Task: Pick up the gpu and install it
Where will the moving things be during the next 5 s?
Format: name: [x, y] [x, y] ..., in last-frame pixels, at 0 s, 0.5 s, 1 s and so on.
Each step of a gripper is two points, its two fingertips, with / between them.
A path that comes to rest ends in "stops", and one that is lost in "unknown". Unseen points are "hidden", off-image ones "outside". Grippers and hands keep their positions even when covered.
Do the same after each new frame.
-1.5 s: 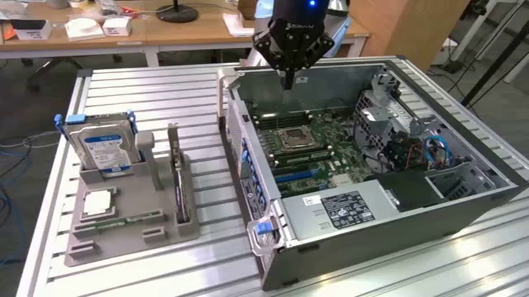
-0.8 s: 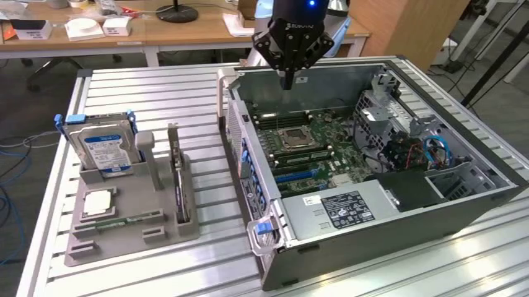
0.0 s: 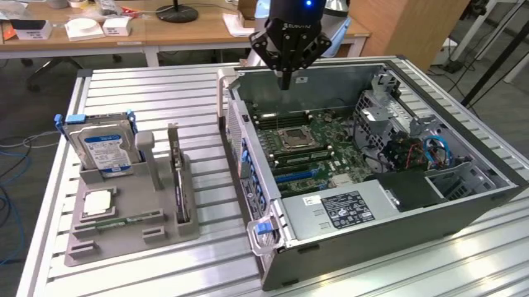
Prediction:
gripper: [283, 88]/[283, 88] [282, 88]/[281, 88] [280, 88]/[279, 88] [278, 88]/[278, 88] [276, 88]/[276, 88] [275, 88]/[274, 89] [274, 89]/[273, 89] [272, 89]/[272, 89] [271, 89]/[271, 89] stops

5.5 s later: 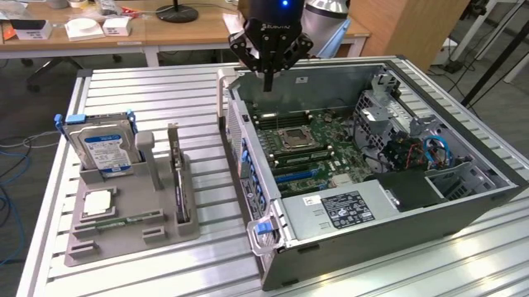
gripper: [266, 89]/[266, 89] [264, 90]/[264, 90] [263, 90]/[263, 90] [261, 90]/[261, 90] [259, 90]/[259, 90] [257, 90]/[257, 90] [255, 91]/[255, 91] [254, 91]/[253, 91] [252, 91]/[251, 91] stops

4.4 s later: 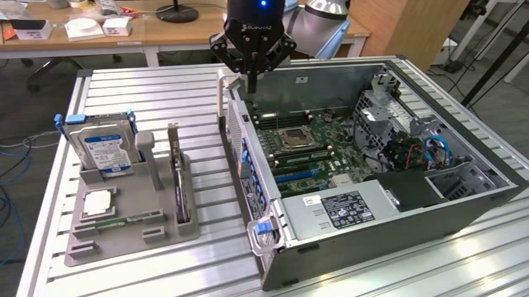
gripper: [250, 91]/[250, 91] [249, 91]/[248, 91] [247, 91]/[247, 91] [245, 92]/[245, 92] [243, 92]/[243, 92] [241, 92]/[241, 92] [239, 92]/[238, 92] [237, 93]/[236, 93] [234, 93]/[234, 93] stops

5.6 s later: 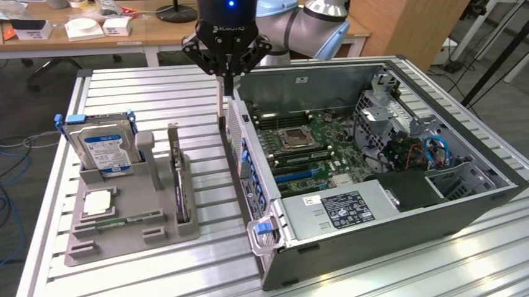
gripper: [228, 94]/[228, 94] [226, 94]/[226, 94] [224, 94]/[224, 94] [222, 94]/[221, 94] [219, 95]/[219, 95] [217, 95]/[217, 95] [215, 95]/[215, 95] [213, 95]/[213, 95] [211, 96]/[211, 96] stops

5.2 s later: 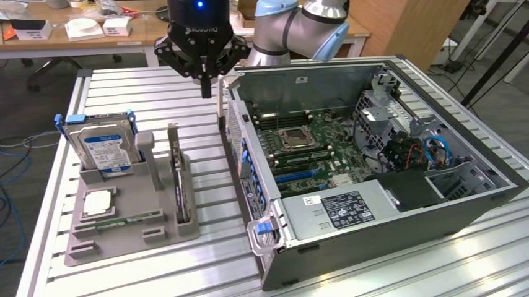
gripper: [207, 96]/[206, 96] [205, 96]/[205, 96] [203, 97]/[203, 97] [201, 97]/[201, 97] [199, 97]/[199, 97] [195, 98]/[195, 98] [192, 99]/[191, 99] [187, 101]/[187, 101] [182, 102]/[182, 102] [176, 103]/[176, 103] [170, 105]/[170, 105]

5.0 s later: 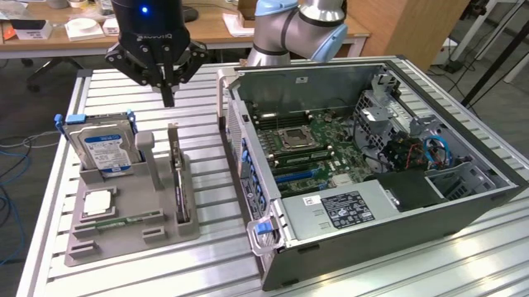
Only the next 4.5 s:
gripper: [170, 105]/[170, 105] [170, 105]/[169, 105] [170, 105]/[169, 105] [170, 105]/[169, 105] [170, 105]/[169, 105] [170, 105]/[169, 105] [176, 104]/[163, 105] [182, 103]/[157, 105] stops

